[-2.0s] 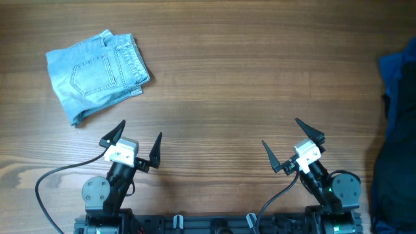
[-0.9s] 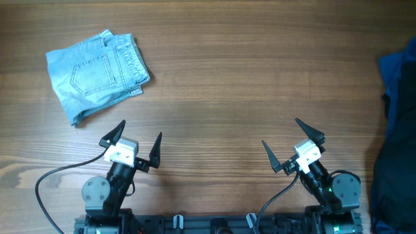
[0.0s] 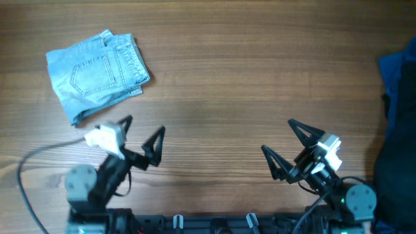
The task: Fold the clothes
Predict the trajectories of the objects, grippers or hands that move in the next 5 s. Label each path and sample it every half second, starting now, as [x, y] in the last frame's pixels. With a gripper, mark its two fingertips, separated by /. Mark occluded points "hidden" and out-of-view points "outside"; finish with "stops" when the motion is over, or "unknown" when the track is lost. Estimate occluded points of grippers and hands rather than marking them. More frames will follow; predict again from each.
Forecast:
black shorts: [400, 162] [400, 162] [400, 162] [400, 162] [400, 161] [400, 160] [400, 156] [400, 153] [400, 151] [398, 146] [395, 140]
robot's left gripper: [132, 117]/[162, 127] [136, 79]/[165, 71] [136, 82]/[165, 73] [136, 82]/[165, 74] [136, 82]/[165, 74] [131, 83]/[161, 75] [129, 88]/[160, 80] [129, 90]/[160, 81] [124, 90]/[156, 81] [123, 94]/[155, 85] [125, 94]/[156, 85]
robot's right gripper: [264, 145]/[289, 121] [266, 95]/[294, 94] [382, 62]/[401, 84] [399, 95]/outside [415, 121]/outside [367, 56]/[367, 56] [399, 96]/outside [392, 135]/[392, 135] [296, 70]/[296, 70] [401, 103]/outside [384, 117]/[384, 117]

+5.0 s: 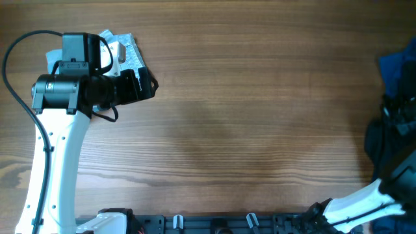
black shorts: [395, 140] [287, 115] [274, 110] [251, 115] [240, 124] [240, 126] [240, 125] [229, 123] [225, 123] [217, 121] [208, 118]
robot's left gripper: [125, 94]/[156, 85] [125, 94]/[157, 85] [125, 94]/[157, 85] [125, 92]/[156, 83] [124, 79]/[156, 71] [130, 73]/[162, 67] [129, 85]/[161, 79] [102, 75]/[140, 69] [114, 111]/[148, 100] [149, 135]/[161, 125] [128, 82]/[128, 82]
robot's right gripper: [384, 117]/[384, 117] [244, 87]/[245, 87] [313, 67]/[336, 82] [268, 72]/[268, 72] [208, 101]/[216, 91] [247, 74]/[248, 73] [267, 76]/[291, 82] [156, 122]/[162, 117] [236, 76]/[251, 78] [266, 87]/[285, 94] [272, 118]/[294, 126]

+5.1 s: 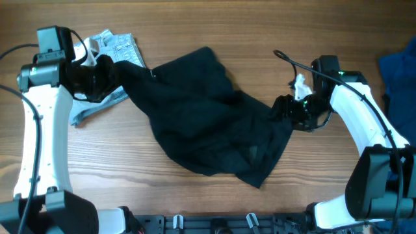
black shorts: [206, 117] [197, 113] [196, 110] [201, 105] [201, 105] [201, 105] [201, 105] [201, 105] [203, 103] [199, 97] [155, 89]
robot's left gripper: [126, 78]/[126, 78] [125, 64]/[125, 64] [128, 63]/[128, 63] [128, 63]/[128, 63] [128, 63]/[128, 63] [128, 63]/[128, 63] [128, 63]/[128, 63] [128, 63]/[129, 62] [128, 63]/[128, 62] [129, 60]/[129, 60] [104, 55]/[104, 55]
robot's right gripper: [266, 119]/[284, 126] [235, 141]/[257, 143] [230, 131]/[232, 131] [261, 101]/[272, 105] [241, 118]/[253, 123] [239, 102]/[239, 102] [240, 104]/[252, 105] [238, 103]/[249, 102] [236, 95]/[240, 94] [302, 53]/[302, 53] [407, 20]/[407, 20]

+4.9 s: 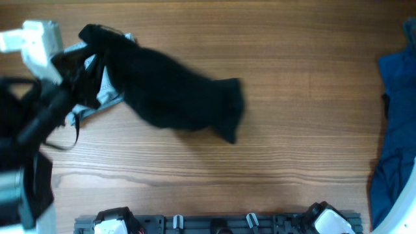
black shorts: [164, 85] [120, 105] [137, 92] [133, 87] [128, 82] [125, 80] [117, 78] [114, 75] [147, 72] [178, 72] [187, 79]
robot's left gripper: [106, 47]/[106, 47] [102, 45]/[102, 45] [99, 38]/[99, 38] [87, 18]/[87, 18] [87, 17]/[87, 17] [84, 14]/[84, 14] [69, 5]/[69, 5] [59, 1]/[59, 1] [66, 26]/[66, 26] [92, 42]/[92, 42] [103, 51]/[103, 51]
robot's right gripper: [408, 21]/[408, 21] [314, 19]/[314, 19] [288, 44]/[289, 45] [219, 93]/[228, 90] [192, 115]/[199, 104] [186, 114]/[193, 110] [186, 123]/[188, 121] [182, 110]/[182, 109] [246, 49]/[246, 49] [326, 24]/[326, 24] [320, 70]/[320, 70]

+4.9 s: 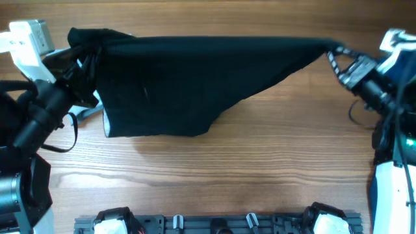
black shorts: [183, 76] [203, 90] [206, 112] [257, 95] [252, 83] [239, 80] [237, 80] [237, 80] [239, 81] [241, 82] [260, 87]
robot's left gripper: [97, 44]/[97, 44] [126, 60]/[126, 60] [79, 77]/[79, 77] [165, 50]/[165, 50] [130, 6]/[130, 6] [147, 7]/[178, 6] [122, 64]/[155, 61] [151, 114]/[172, 112] [168, 110]/[168, 110] [160, 104]/[160, 104] [135, 95]/[141, 93]
robot's right gripper: [327, 51]/[327, 51] [359, 82]/[359, 82] [414, 83]/[414, 83] outside outside [322, 11]/[341, 22] [359, 14]/[387, 26] [334, 58]/[364, 72] [274, 133]/[290, 144] [294, 123]/[295, 124] [323, 89]/[356, 100]

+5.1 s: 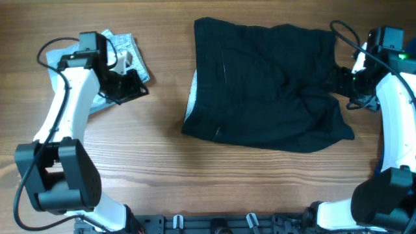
black shorts: [263, 88] [263, 88] [263, 88] [264, 88] [243, 91] [240, 92] stops
robot's left gripper: [140, 95]/[149, 92] [184, 106]/[198, 107] [194, 120]/[196, 120] [200, 128]/[200, 128] [158, 105]/[158, 105] [151, 107]/[151, 107] [144, 107]/[149, 106] [145, 104]/[148, 104] [144, 105]/[149, 103] [139, 107]/[159, 102] [143, 106]/[155, 103]
robot's right gripper: [326, 89]/[359, 102] [315, 107]/[340, 122] [315, 106]/[340, 121] [315, 106]/[340, 120] [315, 105]/[341, 120] [310, 101]/[314, 105] [304, 92]/[319, 108] [285, 121]/[286, 121] [333, 99]/[334, 99] [292, 139]/[308, 151] [284, 163]/[284, 163]

